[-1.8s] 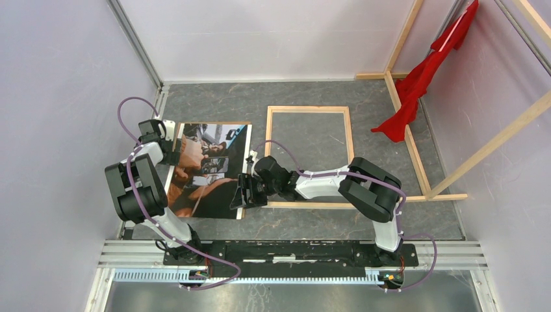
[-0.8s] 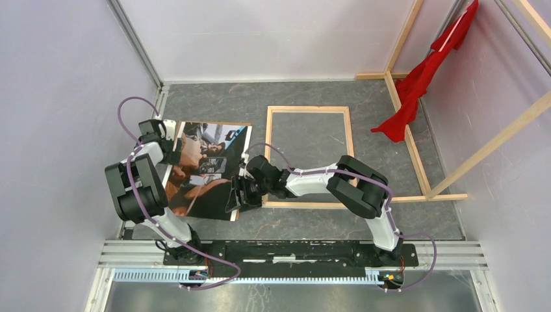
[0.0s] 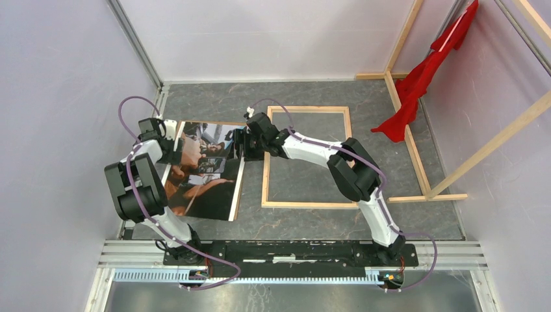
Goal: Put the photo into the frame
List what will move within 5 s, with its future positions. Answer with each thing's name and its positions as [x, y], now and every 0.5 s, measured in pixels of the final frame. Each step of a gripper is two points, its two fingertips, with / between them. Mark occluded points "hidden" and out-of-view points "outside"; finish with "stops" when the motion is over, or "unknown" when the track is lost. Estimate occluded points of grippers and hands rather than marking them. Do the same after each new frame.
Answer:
robot's right gripper: [228, 159]/[244, 159] [237, 153]/[255, 153] [231, 147]/[247, 149] [229, 149]/[245, 148] [224, 145]/[240, 143] [227, 135]/[240, 136] [227, 141]/[238, 144] [235, 133]/[247, 134] [239, 126]/[251, 128] [235, 169]/[251, 169] [232, 183]/[247, 184]

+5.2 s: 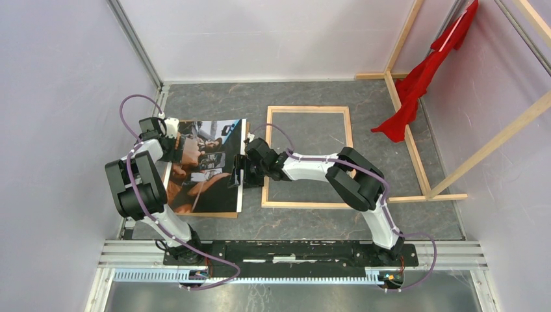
printed photo: [206, 166] [206, 166] [206, 166] [206, 166] [237, 123] [273, 72] [304, 56] [314, 141] [316, 152] [326, 155] [316, 153]
robot's right gripper: [230, 185]/[244, 186] [230, 184]/[241, 186] [229, 182]/[237, 183] [232, 183]/[236, 184] [239, 164]/[239, 164] [306, 100]/[306, 100] [322, 116]/[322, 116] [310, 163]/[310, 163] [300, 170]/[300, 170] [302, 169]/[302, 169] [288, 160]/[288, 160]

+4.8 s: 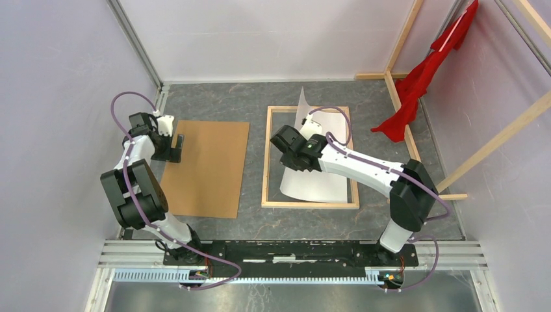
brown backing board: [206, 169] [206, 169] [206, 169] [206, 169] [206, 169] [206, 169] [206, 169] [206, 169] [204, 167] [190, 156] [196, 157]
robot's left gripper: [157, 157]/[179, 160] [157, 157]/[179, 160] [157, 157]/[179, 160] [157, 157]/[179, 160] [154, 158]/[177, 161] [136, 161]/[159, 162] [139, 166]/[161, 167] [148, 164]/[167, 166] [149, 163]/[167, 166] [148, 162]/[165, 166] [158, 161]/[174, 166]
robot's right gripper: [288, 161]/[288, 161] [288, 165]/[288, 165] [287, 166]/[289, 166] [275, 167]/[299, 165] [255, 162]/[277, 159] [222, 176]/[244, 172] [228, 175]/[249, 173] [224, 170]/[245, 172] [224, 165]/[242, 171] [203, 140]/[211, 148] [198, 154]/[204, 162]

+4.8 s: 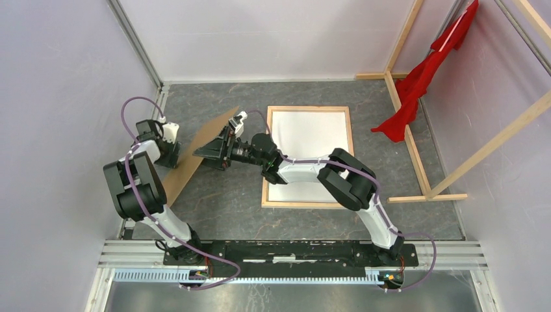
brown backing board: [195, 156] [201, 159] [210, 150] [214, 115] [213, 102] [211, 115] [209, 128] [211, 114] [226, 93] [244, 96] [248, 105]
robot's left gripper: [157, 161]/[174, 166] [161, 163]/[177, 167] [161, 162]/[181, 167] [166, 137]/[186, 142] [160, 99]/[181, 119] [171, 89]/[186, 119] [173, 98]/[181, 129] [165, 80]/[177, 113] [158, 72]/[178, 103] [166, 83]/[184, 113] [178, 108]/[183, 137]
robot's right gripper: [195, 152]/[199, 160] [210, 158]/[214, 161] [230, 147]/[230, 147] [234, 106]/[234, 106] [242, 95]/[242, 95] [225, 108]/[225, 108] [210, 119]/[210, 119] [215, 113]/[215, 113] [225, 88]/[225, 88] [245, 107]/[245, 107] [241, 130]/[241, 130]

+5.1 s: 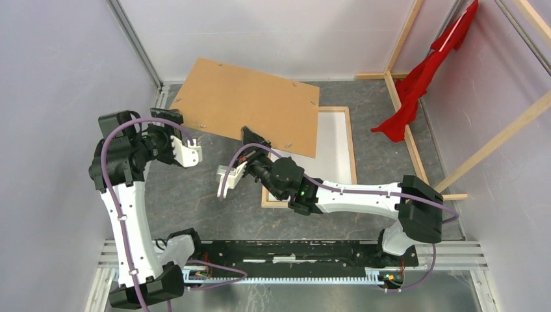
brown backing board: [248, 106] [245, 109] [244, 110] [236, 93] [238, 75] [236, 75] [235, 75] [247, 71] [304, 56] [290, 131] [285, 155]
robot's left gripper: [178, 111]/[183, 140] [179, 104]/[184, 129] [180, 113]/[180, 113] [176, 110]/[176, 110] [178, 98]/[178, 98] [177, 99]/[177, 99] [177, 102]/[177, 102] [179, 101]/[191, 124] [192, 120]/[201, 148] [209, 129]/[217, 155] [217, 139]/[224, 164]
robot's right gripper: [241, 128]/[241, 128] [237, 133]/[237, 133] [234, 132]/[234, 128] [226, 135]/[242, 111] [268, 107]/[289, 110] [245, 106]/[255, 116] [238, 90]/[241, 94] [252, 97]/[252, 97] [312, 75]/[312, 75] [315, 131]/[315, 131] [315, 151]/[315, 151]

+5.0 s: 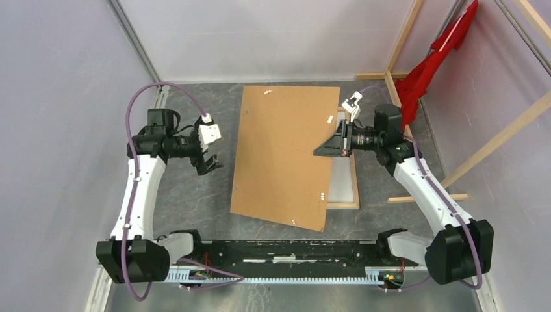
brown backing board: [285, 156] [290, 158] [293, 161] [293, 168] [290, 176] [290, 174] [294, 164] [306, 147] [313, 140] [314, 145] [313, 152]
robot's left gripper: [217, 139]/[224, 164] [227, 141]/[232, 162] [234, 147]/[240, 165] [240, 152]/[246, 170] [243, 153]/[249, 171] [245, 155]/[251, 173] [245, 153]/[252, 171] [237, 138]/[246, 155] stops
robot's right gripper: [315, 152]/[315, 152] [321, 147]/[321, 147] [319, 151]/[319, 151] [318, 166]/[322, 169] [319, 169]/[326, 174] [322, 163]/[323, 164] [323, 138]/[323, 138] [344, 124]/[344, 124] [346, 126]/[346, 126] [347, 133]/[347, 133] [345, 137]/[345, 137]

